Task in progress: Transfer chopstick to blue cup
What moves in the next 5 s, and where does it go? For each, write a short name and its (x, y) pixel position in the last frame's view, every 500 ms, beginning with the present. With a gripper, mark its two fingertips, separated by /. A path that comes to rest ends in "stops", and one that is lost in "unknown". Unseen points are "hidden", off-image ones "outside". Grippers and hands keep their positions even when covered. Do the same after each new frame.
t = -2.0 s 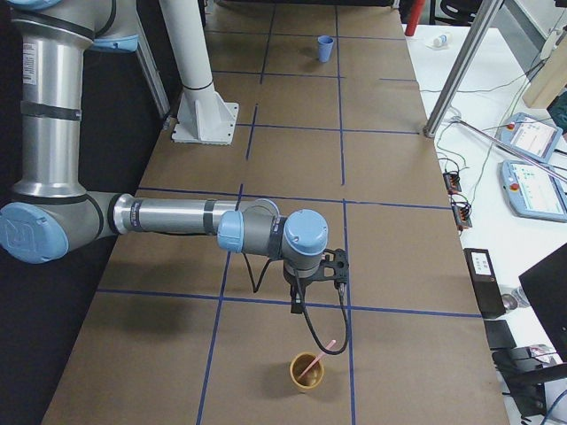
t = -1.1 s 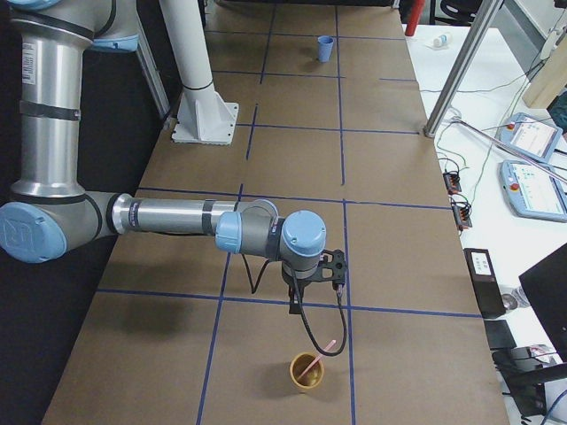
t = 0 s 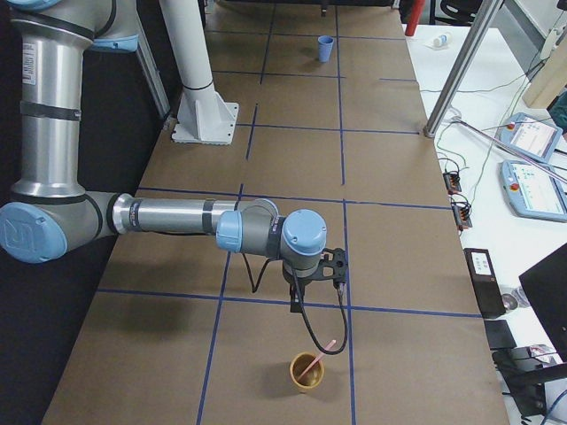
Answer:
blue cup: (325, 49) (325, 49) (329, 49) (334, 50) (333, 59) (321, 83) (313, 102) (313, 111) (312, 115) stops
robot's left gripper: (322, 8)/(322, 15) (324, 26)/(325, 33) (322, 37)/(323, 45) (326, 44)/(326, 46) (336, 47)/(336, 48) (324, 72)/(324, 72) (314, 96)/(314, 97) (314, 105)/(314, 105) (312, 109)/(312, 110) (315, 99)/(315, 105) (321, 72)/(322, 79)
robot's right gripper: (297, 272)/(296, 305) (298, 272)/(297, 304) (302, 269)/(301, 302) (302, 266)/(301, 298) (302, 265)/(302, 297) (303, 264)/(303, 296) (305, 262)/(305, 294) (305, 261)/(305, 293) (305, 260)/(305, 293) (304, 262)/(304, 294) (305, 287)/(304, 321)

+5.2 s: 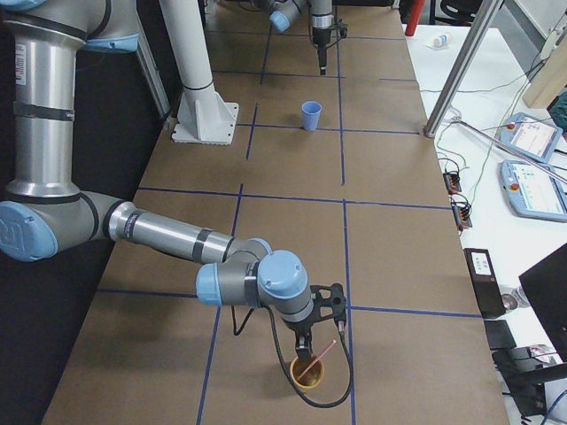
pink chopstick: (315, 361) (315, 361) (315, 361) (315, 361) (315, 361) (317, 360) (320, 358) (325, 350) (338, 328) (351, 306) (366, 240)
robot's right gripper: (307, 309)/(308, 345) (309, 332)/(314, 369) (314, 342)/(320, 376) (318, 349)/(322, 371) (324, 347)/(328, 365) (327, 345)/(331, 363) (330, 349)/(331, 354) (341, 335)/(342, 338) (349, 329)/(350, 332) (360, 302)/(361, 305) (377, 221)/(378, 224)

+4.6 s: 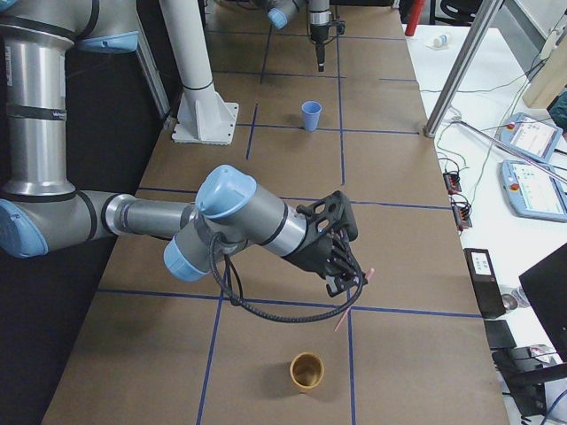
pink chopstick: (354, 300) (371, 217) (375, 152) (353, 126) (331, 100) (321, 89) (322, 92) hidden hidden hidden (318, 110)
robot's left gripper: (320, 66)/(321, 73) (322, 64)/(323, 71) (324, 61)/(326, 68) (333, 50)/(335, 57) (336, 46)/(337, 54) (336, 46)/(337, 54) (335, 46)/(337, 54) (335, 46)/(336, 54) (335, 33)/(333, 42) (335, 6)/(330, 15) outside/(324, 0)
robot's right gripper: (364, 282)/(365, 286) (385, 197)/(386, 200) (393, 120)/(394, 122) (367, 79)/(368, 81) (338, 67)/(339, 68) (330, 75)/(331, 76) (326, 84)/(327, 85) (324, 83)/(328, 94) (333, 107)/(337, 125) (358, 165)/(362, 186) (356, 239)/(367, 265)

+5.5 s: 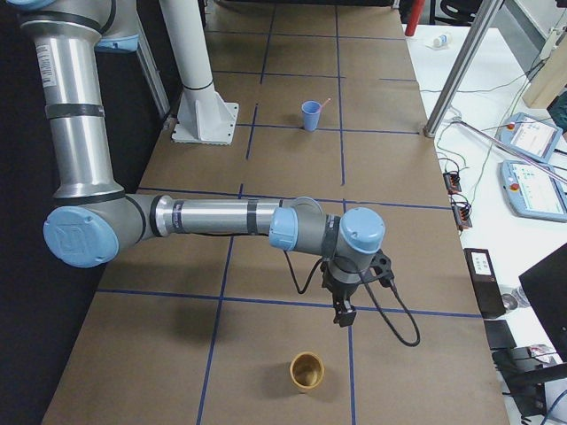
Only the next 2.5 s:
robot's right gripper: (320, 294)/(331, 327) (310, 302)/(318, 336) (311, 294)/(317, 328) (311, 294)/(313, 328) (318, 293)/(318, 328) (318, 290)/(320, 323)

